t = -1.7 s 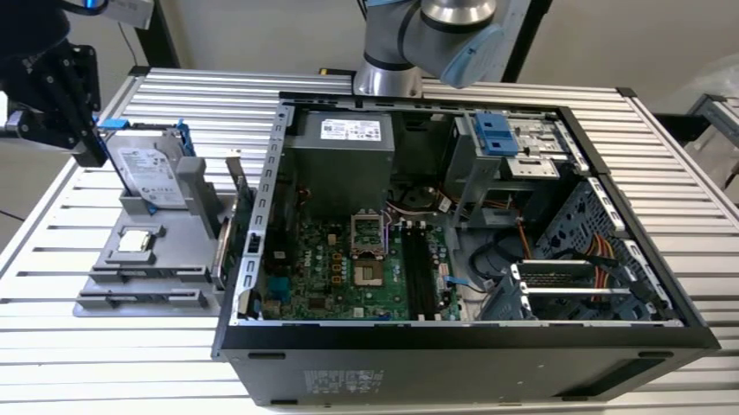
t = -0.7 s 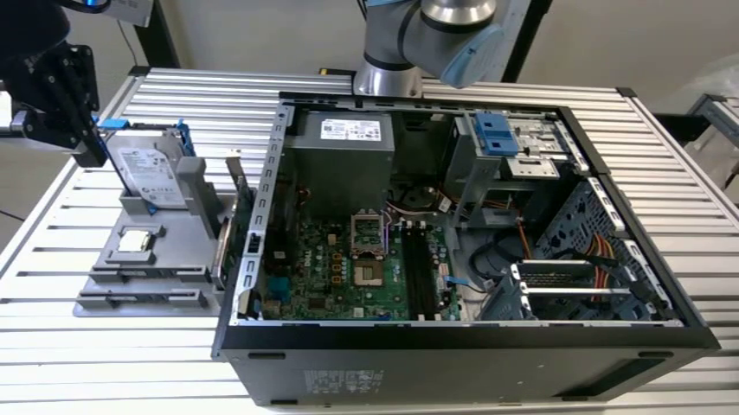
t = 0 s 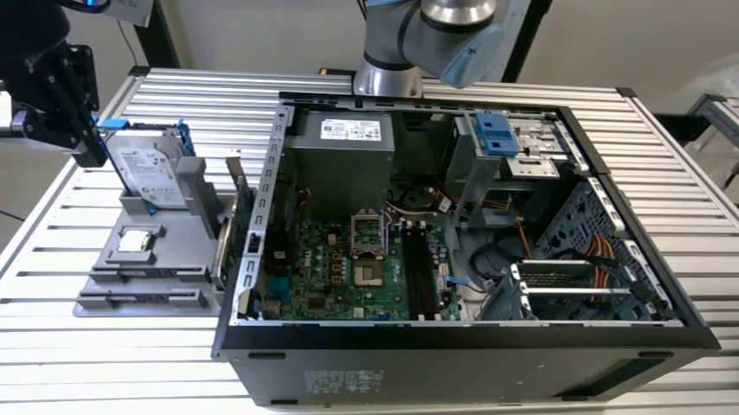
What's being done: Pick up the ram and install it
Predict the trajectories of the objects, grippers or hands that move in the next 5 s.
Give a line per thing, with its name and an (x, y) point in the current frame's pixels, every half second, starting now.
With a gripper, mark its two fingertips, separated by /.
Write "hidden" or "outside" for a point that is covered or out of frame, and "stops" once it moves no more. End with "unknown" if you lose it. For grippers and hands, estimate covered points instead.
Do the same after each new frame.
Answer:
gripper: (93, 162)/(93, 162) (93, 162)/(93, 162) (102, 124)/(70, 185) (102, 124)/(70, 185) (102, 124)/(70, 185) (102, 124)/(70, 185) (104, 126)/(70, 186) (106, 127)/(72, 188) (107, 130)/(73, 190) stops

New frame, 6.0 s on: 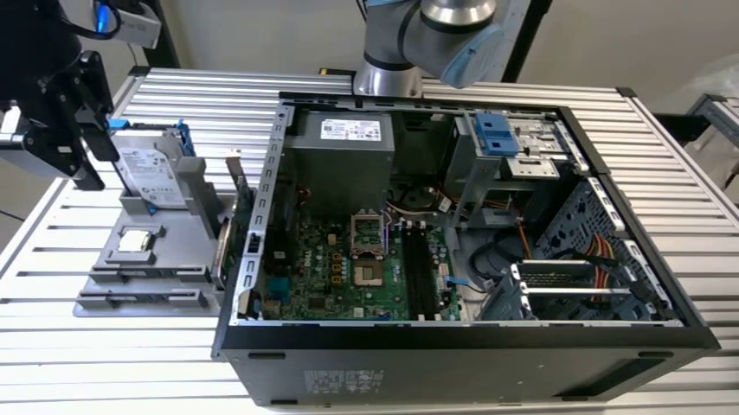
gripper: (110, 136)/(78, 197) (112, 138)/(79, 199) (113, 141)/(80, 201) (114, 142)/(82, 203) (114, 144)/(83, 204) (115, 146)/(84, 206) (116, 148)/(85, 208) (117, 150)/(86, 210) (118, 152)/(87, 212) stops

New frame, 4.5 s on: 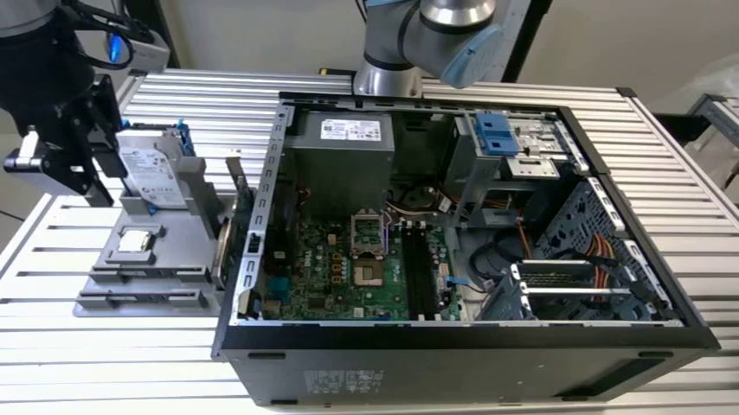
gripper: (119, 154)/(88, 214) (120, 156)/(90, 215) (121, 158)/(91, 217) (122, 160)/(91, 220) (122, 163)/(91, 223) (122, 166)/(91, 226) (122, 169)/(92, 229) (123, 171)/(92, 232) (124, 174)/(94, 234) stops

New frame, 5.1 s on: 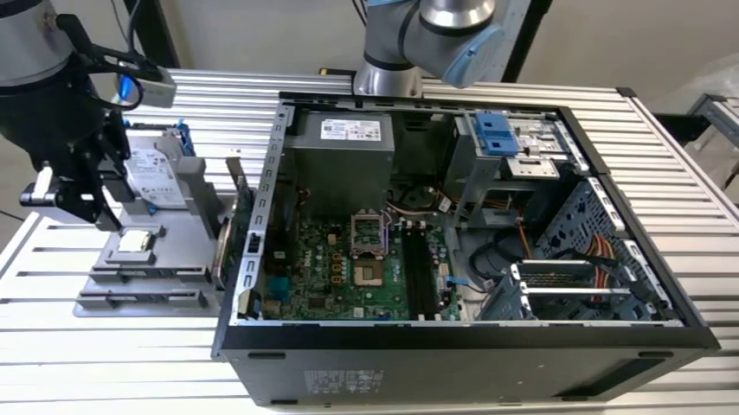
gripper: (127, 179)/(97, 240) (127, 182)/(98, 243) (128, 184)/(99, 246) (129, 187)/(101, 248) (130, 189)/(102, 250) (131, 191)/(104, 251) (133, 193)/(105, 253) (134, 194)/(106, 255) (135, 196)/(108, 257) stops

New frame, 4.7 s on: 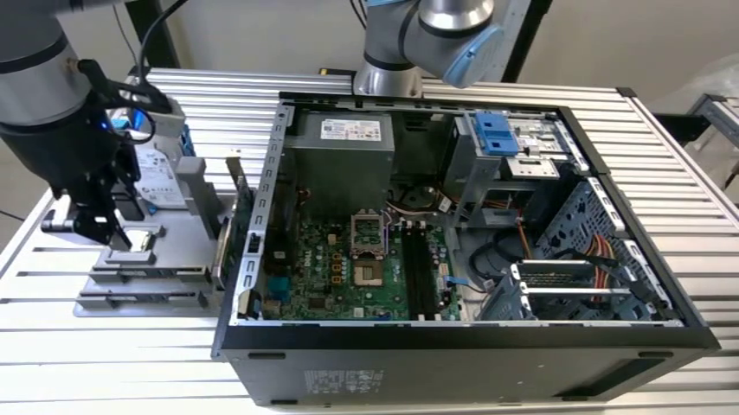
gripper: (136, 199)/(109, 259) (137, 201)/(111, 261) (139, 205)/(113, 265) (140, 207)/(114, 268) (141, 210)/(116, 270) (142, 212)/(117, 272) (143, 214)/(118, 274) (144, 217)/(120, 276) (146, 219)/(122, 278) stops

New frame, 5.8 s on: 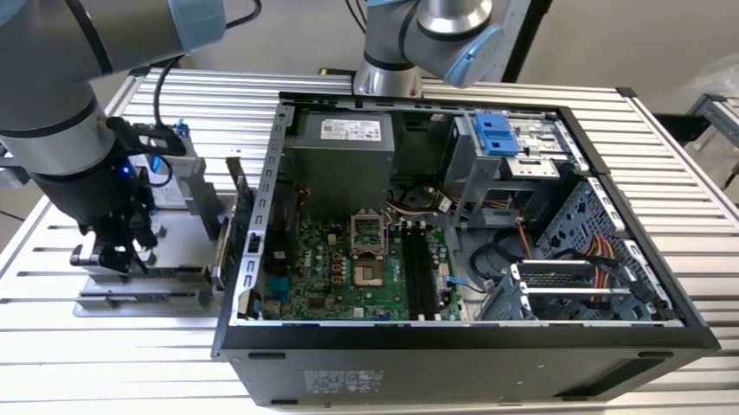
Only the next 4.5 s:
gripper: (150, 226)/(127, 285) (151, 228)/(128, 287) (152, 230)/(129, 288) (153, 231)/(130, 290) (155, 233)/(131, 291) (156, 235)/(133, 293) (157, 237)/(134, 295) stops

